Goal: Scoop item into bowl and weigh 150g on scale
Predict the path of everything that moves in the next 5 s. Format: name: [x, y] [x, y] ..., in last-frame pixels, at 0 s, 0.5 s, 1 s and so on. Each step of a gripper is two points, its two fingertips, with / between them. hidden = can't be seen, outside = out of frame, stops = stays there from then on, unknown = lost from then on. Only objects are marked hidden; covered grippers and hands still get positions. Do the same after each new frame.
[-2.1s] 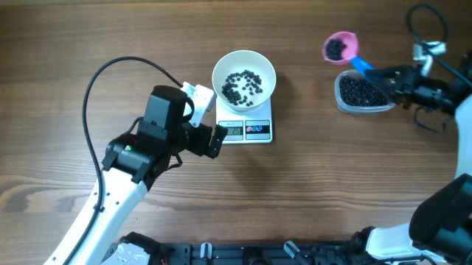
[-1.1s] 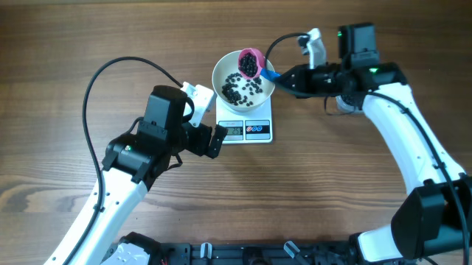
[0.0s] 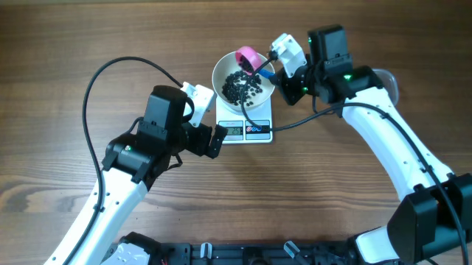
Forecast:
pink scoop with blue handle: [254, 64] [252, 64] [252, 63] [254, 54] [301, 49] [381, 59] [381, 79] [379, 88] [374, 89] stops
robot's right gripper: [272, 79]/[274, 77] [273, 79]/[275, 77] [272, 79]/[274, 76] [266, 70]/[268, 69] [310, 53]/[313, 52] [390, 82]/[393, 82] [385, 97]/[388, 97] [381, 101]/[384, 101] [372, 103]/[375, 103] stops

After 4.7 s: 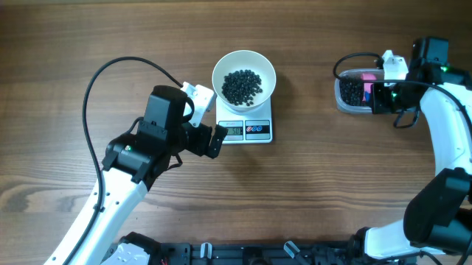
pink scoop with blue handle: [370, 89] [373, 90] [366, 91] [366, 92] [367, 92] [370, 90] [376, 87] [381, 82] [383, 72] [369, 59] [323, 51]
robot's right gripper: [370, 103]/[373, 103] [373, 102]/[376, 103] [368, 103]/[371, 103] [372, 105]/[374, 105] [371, 104]/[374, 104] [379, 103]/[381, 104] [382, 102]/[384, 103] [396, 99]/[398, 100] [397, 91]/[398, 92] [386, 80]/[386, 82] [340, 68]/[340, 69]

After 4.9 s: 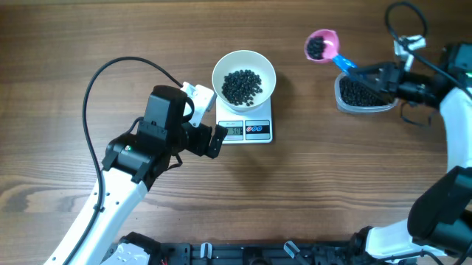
pink scoop with blue handle: [330, 52] [292, 45] [267, 45] [263, 48] [264, 54] [259, 61] [262, 58] [256, 63] [253, 66] stops
robot's right gripper: [348, 72]/[349, 73] [311, 59]/[311, 60] [291, 63]/[291, 64] [285, 65]/[286, 66] [286, 68]/[287, 69] [280, 76]/[281, 76] [281, 73]/[283, 73] [279, 74]/[281, 74] [274, 79]/[276, 77] stops

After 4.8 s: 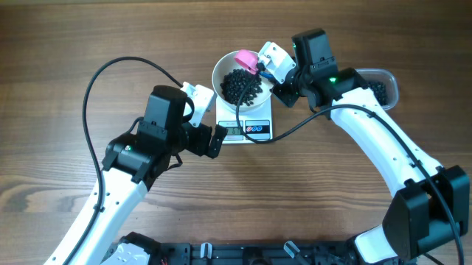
pink scoop with blue handle: [253, 66] [247, 68] [272, 55] [311, 60] [352, 74] [387, 87] [382, 90] [370, 89] [375, 88] [379, 88] [384, 87]
robot's right gripper: [272, 79]/[274, 77] [270, 81]/[272, 79] [271, 79]/[273, 78] [376, 71]/[379, 72] [394, 94]/[397, 94] [395, 100]/[398, 100] [390, 103]/[393, 103] [376, 103]/[379, 102] [383, 99]/[387, 99] [386, 98]/[390, 98] [392, 99]/[395, 98]

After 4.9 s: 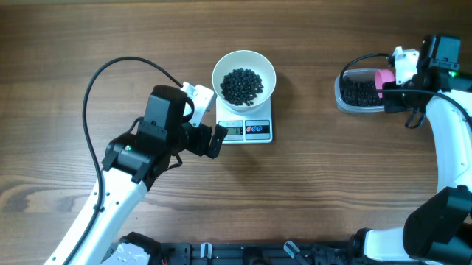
pink scoop with blue handle: [386, 87] [375, 90] [363, 92] [364, 94] [362, 96] [362, 95] [361, 93] [362, 93] [366, 91] [365, 91] [368, 88]
robot's right gripper: [392, 98]/[395, 98] [381, 102]/[384, 102] [365, 107]/[367, 107] [366, 111]/[369, 111] [364, 112]/[366, 112] [367, 112]/[369, 112] [366, 110]/[369, 110] [366, 110]/[368, 110] [376, 108]/[378, 109] [374, 109]/[376, 109] [373, 105]/[375, 105]

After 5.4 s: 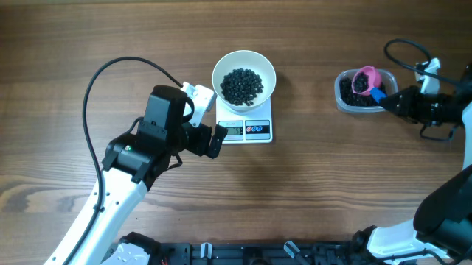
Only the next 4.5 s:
pink scoop with blue handle: [371, 85] [381, 65] [347, 49] [302, 58] [257, 67] [255, 64] [258, 58] stops
robot's right gripper: [382, 103]/[384, 104] [392, 88]/[393, 89] [361, 73]/[361, 74] [308, 69]/[309, 69] [275, 85]/[277, 85] [271, 86]/[273, 85] [276, 79]/[278, 77] [278, 79]/[280, 77] stops

